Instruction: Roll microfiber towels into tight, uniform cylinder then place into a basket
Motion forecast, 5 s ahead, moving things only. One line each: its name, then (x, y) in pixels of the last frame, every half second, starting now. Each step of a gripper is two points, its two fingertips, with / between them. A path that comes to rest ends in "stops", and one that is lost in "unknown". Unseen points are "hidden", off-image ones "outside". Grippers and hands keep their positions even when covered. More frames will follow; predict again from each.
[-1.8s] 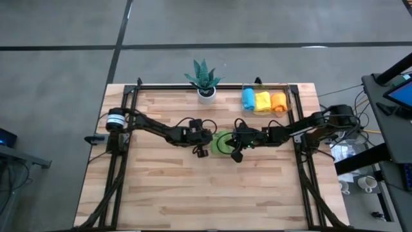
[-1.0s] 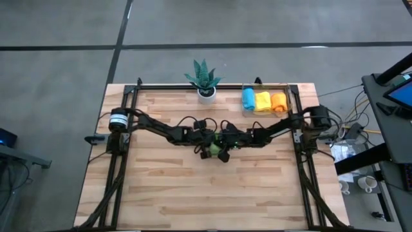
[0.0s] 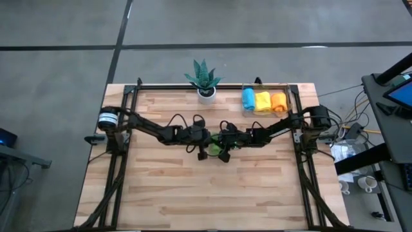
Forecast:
robot's left gripper: (215, 141)/(215, 141) (217, 140)/(217, 140) (216, 141)/(216, 141) (216, 141)/(216, 141) (216, 141)/(216, 141) (218, 135)/(218, 135) (218, 130)/(218, 130) (219, 140)/(219, 140) (229, 142)/(229, 142) (223, 136)/(223, 136) (223, 134)/(223, 134)
robot's right gripper: (215, 143)/(215, 143) (216, 144)/(216, 144) (216, 152)/(216, 152) (215, 143)/(215, 143) (215, 152)/(215, 152) stops

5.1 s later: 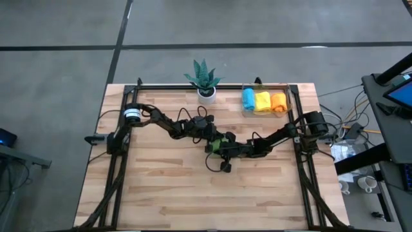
green microfiber towel: (220, 143) (220, 139) (220, 139) (220, 139) (220, 139) (220, 139) (221, 139) (225, 136) (242, 124) (252, 105) (260, 95)
robot's left gripper: (223, 134)/(223, 134) (222, 132)/(222, 132) (222, 133)/(222, 133) (222, 133)/(222, 133) (223, 132)/(223, 132) (223, 130)/(223, 130) (223, 130)/(223, 130) (219, 129)/(219, 129) (203, 125)/(203, 125) stops
robot's right gripper: (214, 156)/(214, 156) (218, 165)/(218, 165) (230, 140)/(230, 140) (231, 136)/(235, 133) (225, 139)/(231, 137) (219, 140)/(225, 139) (219, 140)/(224, 139) (226, 140)/(226, 140) (244, 124)/(245, 124) (259, 95)/(259, 95) (259, 95)/(260, 95)

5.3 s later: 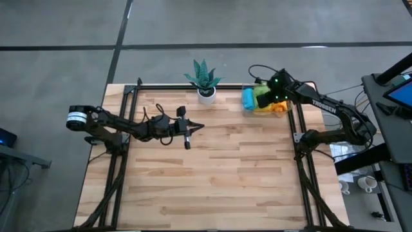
robot's left gripper: (205, 126)/(205, 126) (205, 126)/(205, 126) (205, 126)/(205, 126) (204, 127)/(204, 127) (204, 126)/(204, 126) (204, 125)/(204, 125) (202, 118)/(202, 118) stops
robot's right gripper: (263, 98)/(263, 98) (262, 99)/(264, 98) (268, 94)/(275, 92) (265, 95)/(266, 94) (264, 98)/(264, 98) (264, 87)/(264, 87) (269, 92)/(269, 92) (261, 87)/(261, 87) (260, 88)/(260, 88) (262, 95)/(262, 95) (260, 91)/(263, 91)

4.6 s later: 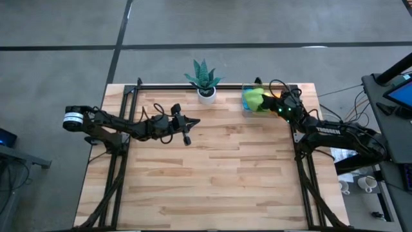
green microfiber towel: (256, 100) (256, 100) (256, 100) (255, 100) (254, 99) (254, 94) (251, 106) (230, 128) (226, 127) (221, 126) (222, 123)
robot's left gripper: (201, 120)/(201, 120) (200, 120)/(200, 120) (200, 121)/(200, 121) (200, 121)/(200, 121) (200, 121)/(200, 121) (200, 121)/(200, 121) (194, 125)/(194, 125) (188, 127)/(188, 127) (188, 127)/(188, 127) (188, 127)/(188, 127) (200, 131)/(200, 131)
robot's right gripper: (262, 95)/(262, 95) (259, 90)/(263, 90) (268, 104)/(274, 98) (261, 108)/(265, 101) (258, 102)/(261, 95) (257, 85)/(257, 85) (258, 90)/(258, 90) (237, 113)/(237, 113) (233, 114)/(233, 114) (218, 124)/(218, 124) (226, 112)/(226, 112)

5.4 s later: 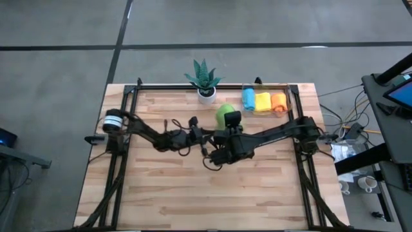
green microfiber towel: (227, 122) (228, 127) (223, 135) (220, 139) (218, 142) (216, 145) (214, 148) (214, 150) (214, 150) (214, 150) (210, 144)
robot's left gripper: (215, 131)/(215, 131) (231, 128)/(231, 128) (223, 133)/(223, 133) (213, 133)/(213, 133) (196, 128)/(196, 128) (196, 126)/(196, 126) (196, 122)/(196, 122) (193, 123)/(193, 123) (203, 135)/(203, 135) (211, 146)/(211, 146) (202, 140)/(202, 140)
robot's right gripper: (230, 113)/(230, 113) (225, 120)/(225, 120) (218, 131)/(218, 131) (216, 136)/(216, 136) (211, 140)/(211, 140) (209, 147)/(209, 145) (208, 154)/(207, 146) (209, 153)/(209, 145) (214, 155)/(213, 146) (233, 156)/(231, 148) (226, 155)/(226, 148)

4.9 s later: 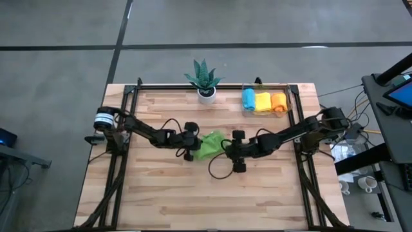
robot's left gripper: (201, 143)/(201, 143) (205, 129)/(205, 129) (207, 145)/(207, 145) (201, 145)/(201, 145) (200, 146)/(200, 146) (200, 142)/(200, 142) (198, 139)/(198, 139) (200, 131)/(200, 131) (199, 140)/(199, 140) (206, 164)/(206, 164) (202, 145)/(202, 145)
robot's right gripper: (229, 156)/(229, 148) (224, 146)/(225, 139) (222, 138)/(223, 131) (223, 141)/(223, 141) (221, 147)/(221, 147) (224, 145)/(224, 142) (223, 154)/(224, 147) (215, 160)/(215, 160) (221, 150)/(221, 150) (220, 132)/(220, 132) (225, 144)/(225, 144)

